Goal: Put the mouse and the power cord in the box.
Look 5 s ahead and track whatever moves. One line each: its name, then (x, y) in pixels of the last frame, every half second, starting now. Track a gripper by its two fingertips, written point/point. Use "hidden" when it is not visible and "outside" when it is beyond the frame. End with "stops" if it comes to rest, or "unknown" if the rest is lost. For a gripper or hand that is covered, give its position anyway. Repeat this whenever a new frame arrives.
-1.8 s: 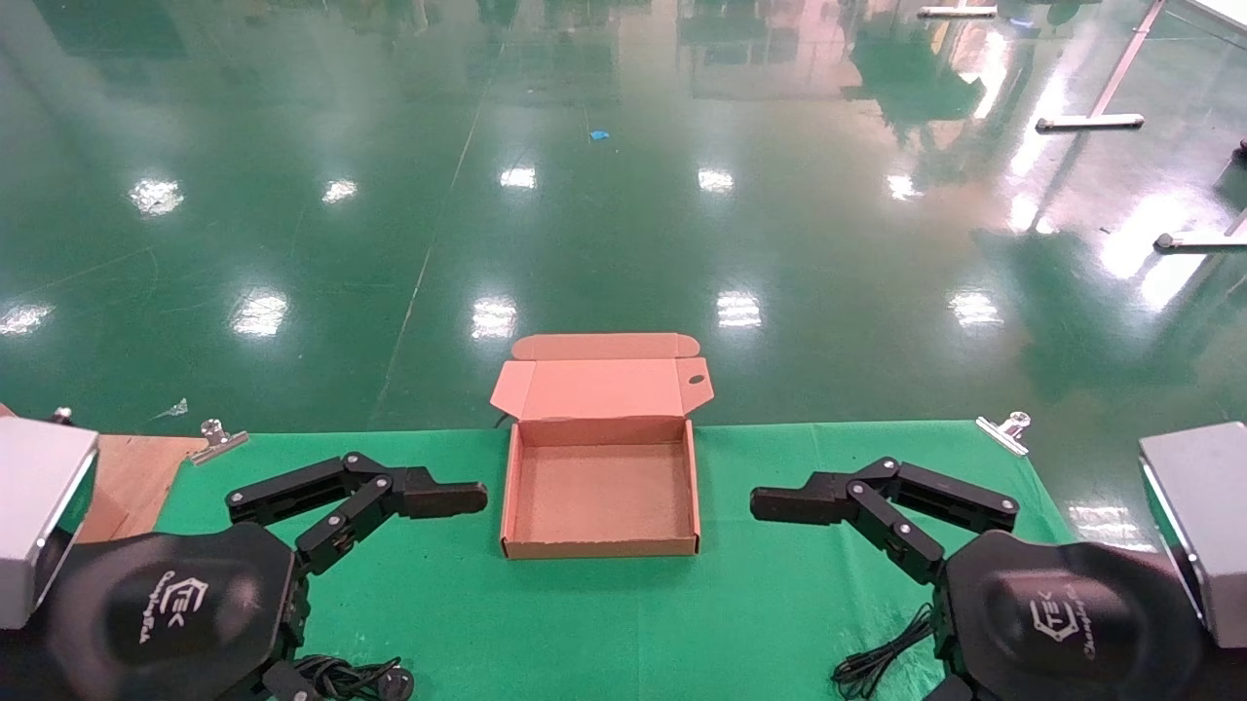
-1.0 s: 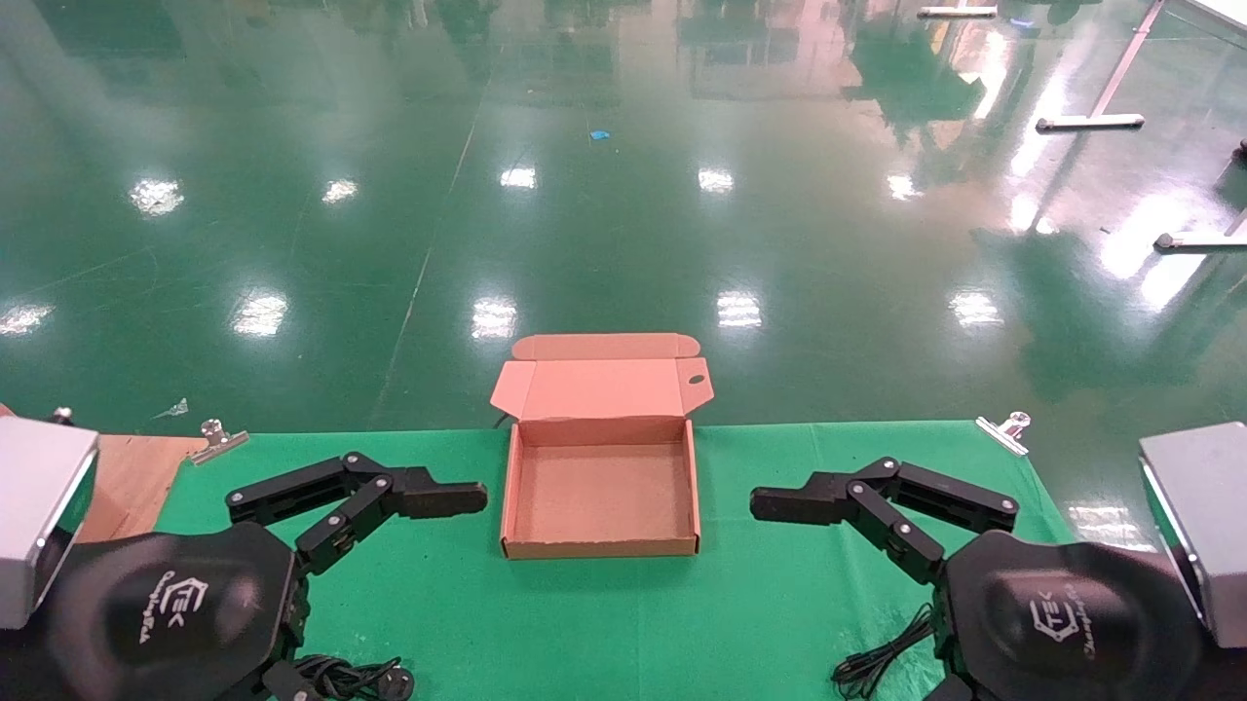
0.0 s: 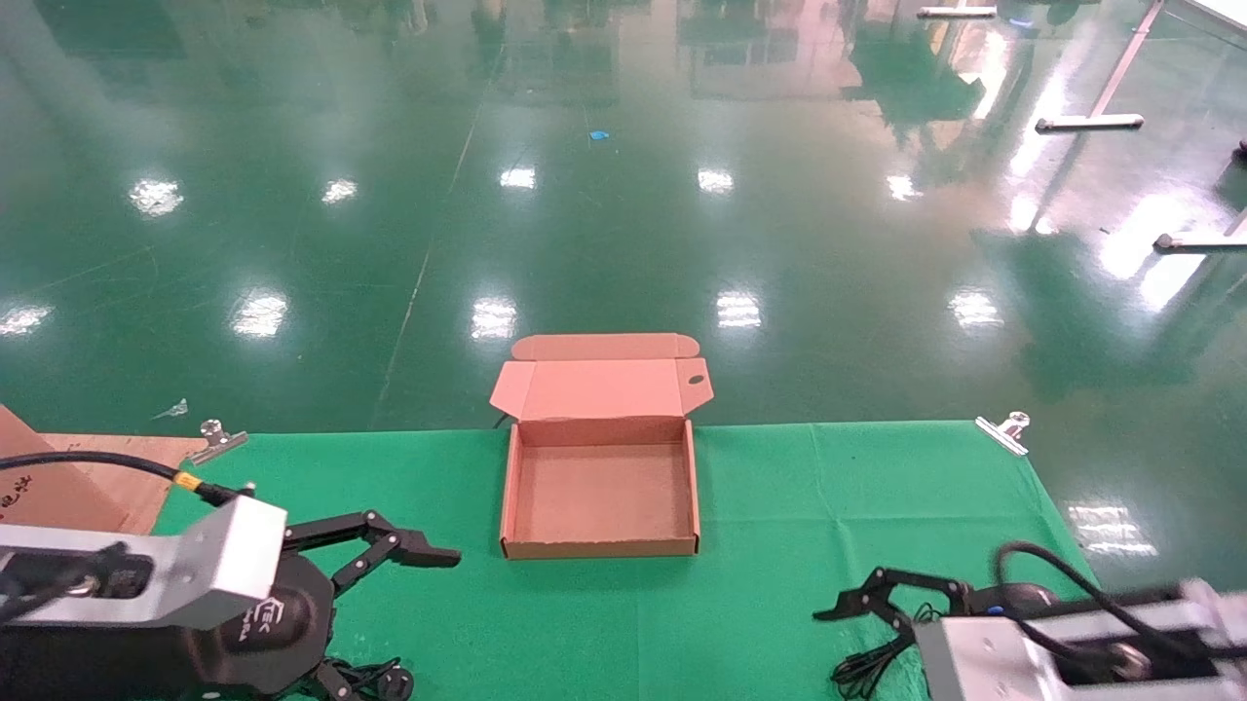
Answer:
black wired mouse: (968, 631) (968, 631) (968, 631) (968, 631) (968, 628) (968, 625) (966, 625) (950, 629) (893, 597) (827, 531) (770, 460)
bundled black power cord: (335, 682) (335, 682) (335, 682) (335, 682) (333, 680) (332, 678) (338, 678) (344, 687) (360, 640) (409, 555) (471, 475)
robot's left gripper: (445, 697)/(454, 569) outside/(385, 618) outside/(355, 631) outside/(341, 636) (296, 697)/(326, 616) (295, 684)/(319, 616) (303, 681)/(318, 640) (306, 697)/(313, 678) (319, 655)/(326, 637) (386, 524)/(391, 507) (450, 381)/(452, 365)
robot's right gripper: outside/(821, 651) outside/(873, 615) (916, 697)/(872, 617) (900, 690)/(860, 613) (901, 659)/(866, 587) (897, 642)/(867, 580) (892, 634)/(874, 597) (879, 635)/(874, 624) (845, 588)/(843, 583) (783, 468)/(781, 463) (702, 381)/(701, 377)

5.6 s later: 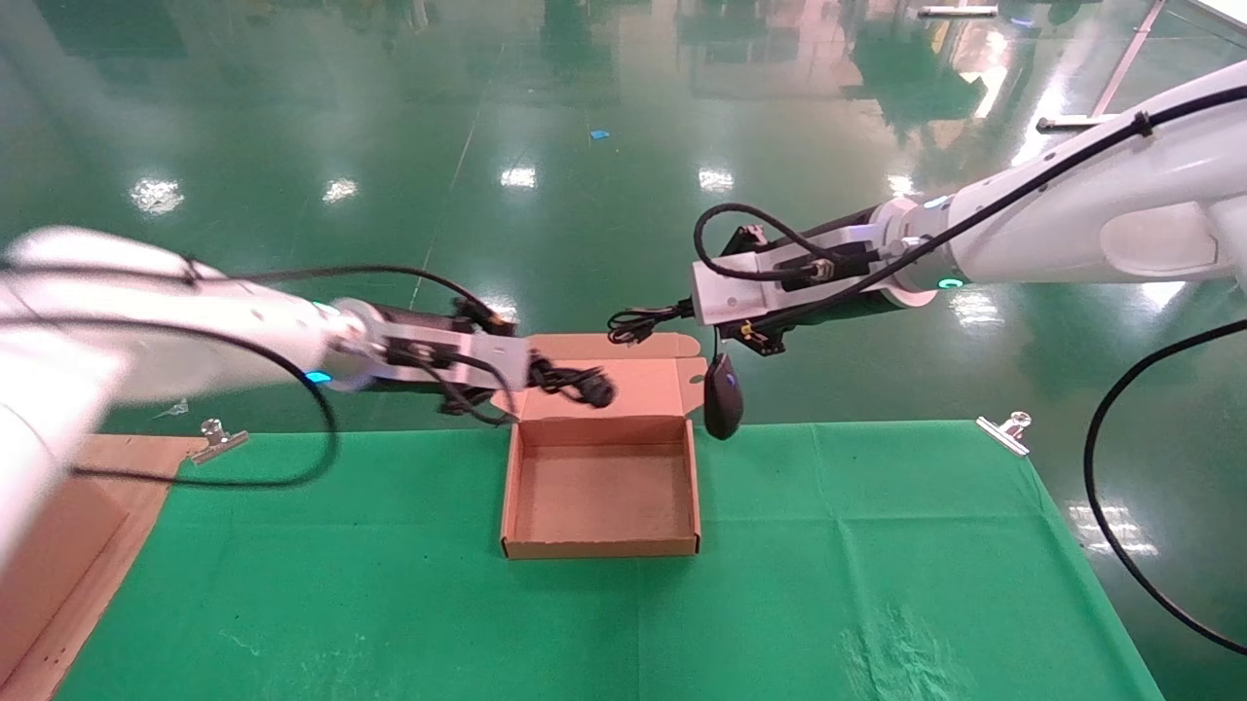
black wired mouse: (701, 374) (717, 395) (715, 415) (675, 436) (634, 456) (607, 477) (613, 490) stops
bundled black power cord: (546, 378) (625, 409) (625, 419) (605, 426) (585, 434) (569, 440) stops
robot's left gripper: (513, 374)/(515, 360) (585, 406)/(584, 392) (592, 411)/(590, 393) (575, 390)/(566, 354) (503, 351)/(476, 296) (482, 351)/(450, 287) (485, 352)/(452, 288) (501, 345)/(461, 280) (508, 349)/(463, 278) (504, 403)/(464, 314) (480, 586)/(468, 443)
robot's right gripper: (691, 335)/(690, 330) (719, 355)/(718, 351) (726, 379)/(725, 374) (691, 386)/(690, 382) (630, 404)/(629, 400) (608, 435)/(606, 429) (612, 440)/(607, 421) (605, 490)/(604, 435) (610, 530)/(626, 445) (646, 566)/(670, 460) (727, 671)/(738, 516)

